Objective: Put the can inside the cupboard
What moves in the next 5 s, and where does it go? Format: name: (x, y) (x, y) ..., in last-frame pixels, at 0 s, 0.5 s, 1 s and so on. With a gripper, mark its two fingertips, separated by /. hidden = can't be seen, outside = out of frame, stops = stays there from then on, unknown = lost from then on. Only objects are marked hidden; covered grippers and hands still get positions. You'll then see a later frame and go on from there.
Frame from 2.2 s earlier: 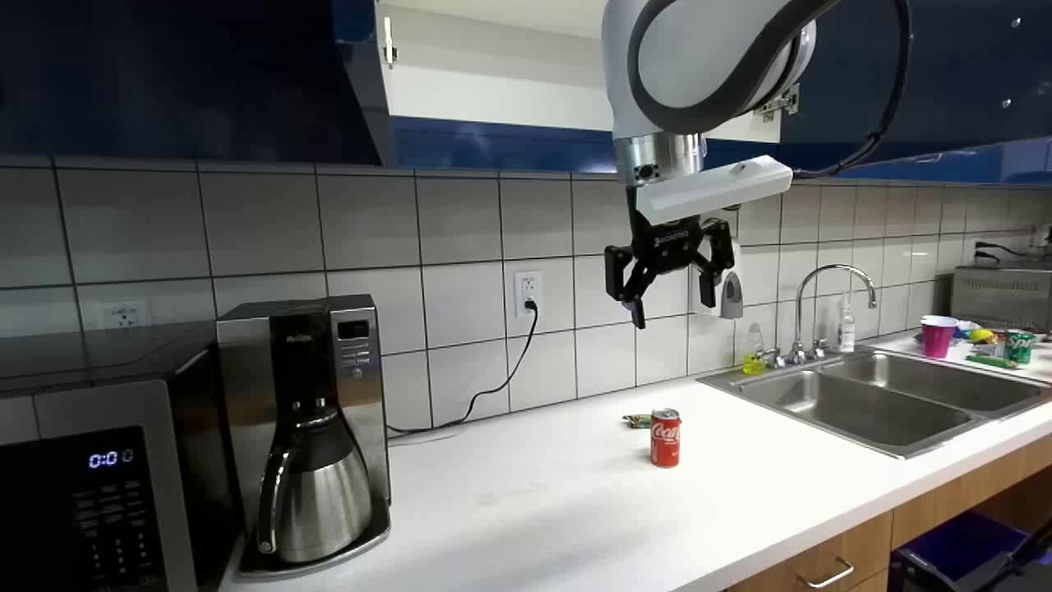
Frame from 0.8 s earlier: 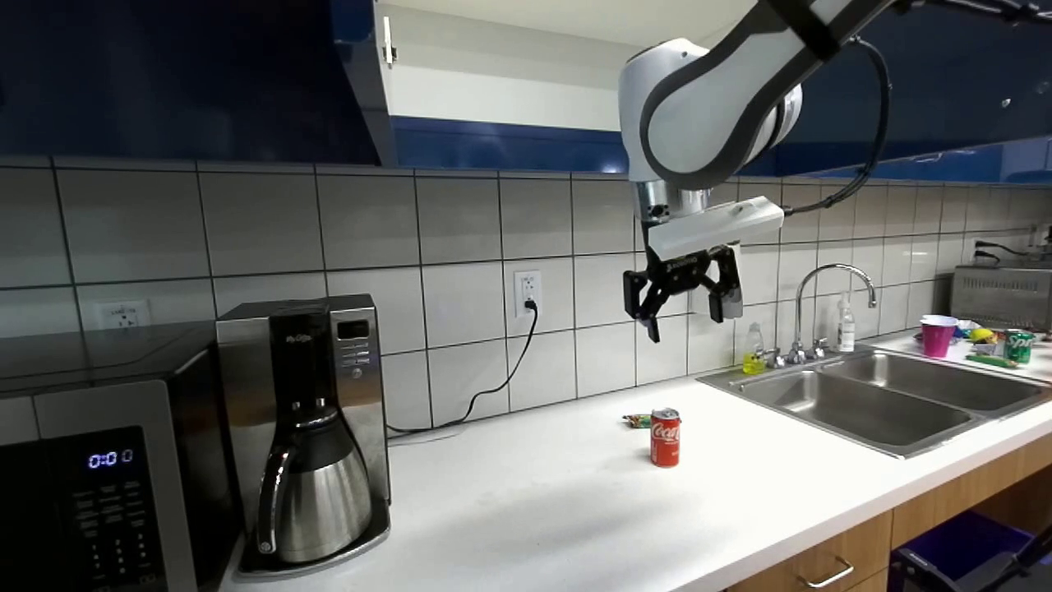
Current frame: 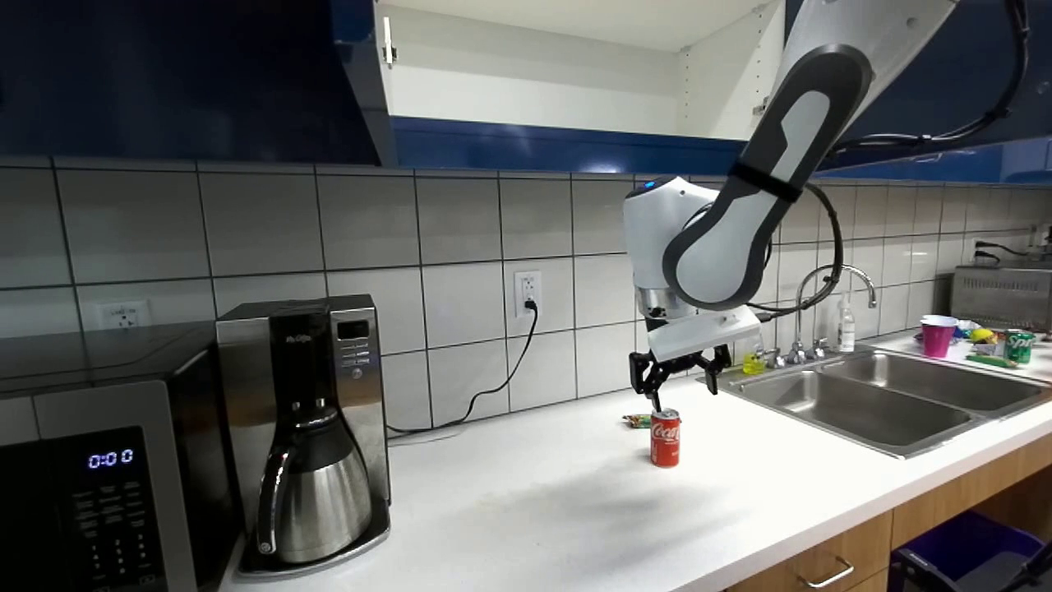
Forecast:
red Coca-Cola can: (666, 437) (666, 437) (666, 437) (666, 437) (666, 437) (664, 437) (657, 435) (651, 435) (635, 430) (617, 416) (608, 400)
gripper: (709, 391)/(659, 408) (715, 412)/(667, 428) (719, 427)/(673, 442) (710, 428)/(667, 443) (688, 430)/(648, 445) (682, 428)/(641, 442) (671, 432)/(643, 440) (666, 432)/(638, 441) (651, 429)/(623, 437) (633, 412)/(604, 419) (625, 398)/(595, 406)

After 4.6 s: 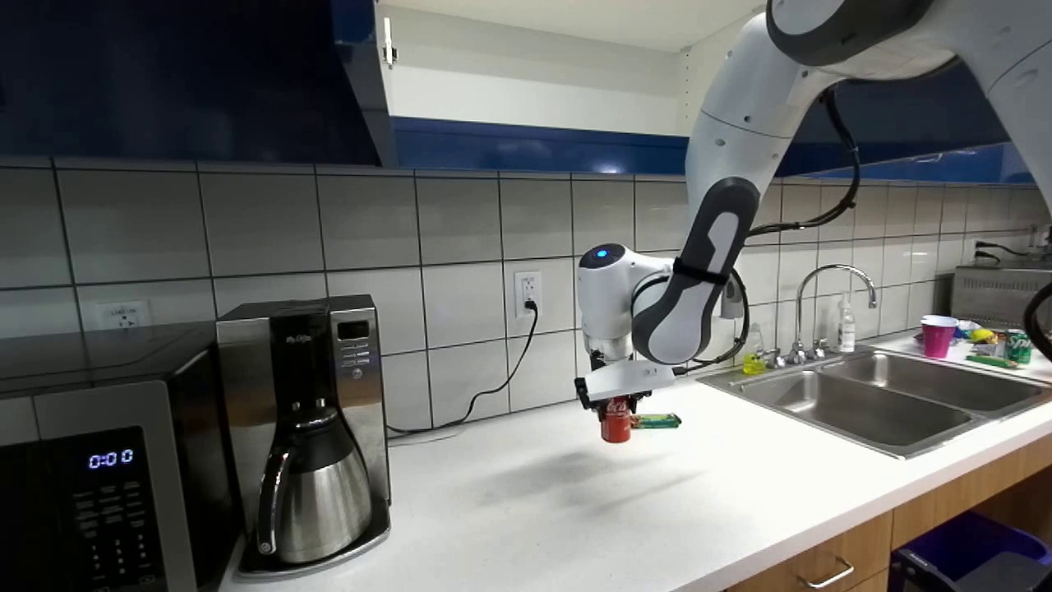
red Coca-Cola can: (613, 413) (606, 395) (603, 347) (597, 289) (592, 230) (589, 173) (595, 123) (593, 94) (579, 85) (572, 72) (563, 82)
gripper: (631, 410)/(602, 418) (624, 392)/(593, 401) (621, 343)/(589, 354) (622, 293)/(588, 304) (612, 233)/(577, 244) (608, 169)/(571, 179) (619, 114)/(581, 123) (617, 87)/(579, 94) (601, 83)/(565, 90) (592, 68)/(558, 74) (582, 81)/(549, 86)

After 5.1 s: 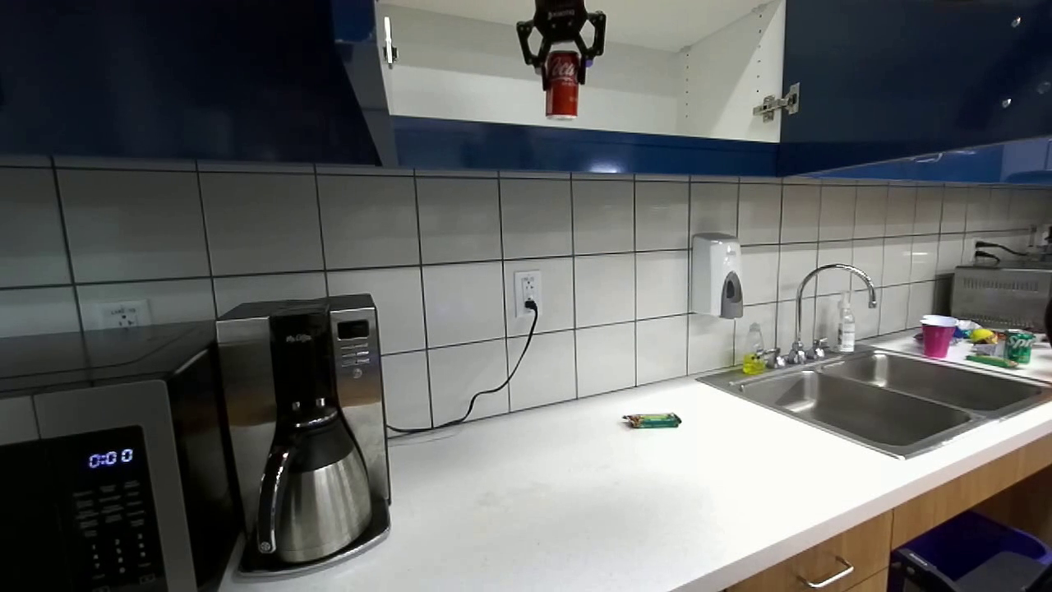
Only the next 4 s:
gripper: (581, 84)/(548, 89) (575, 98)/(543, 103) (581, 91)/(535, 97) (579, 85)/(532, 91) (578, 70)/(529, 75) (586, 58)/(535, 63) (610, 62)/(554, 68) (639, 116)/(582, 126) (674, 185)/(617, 200)

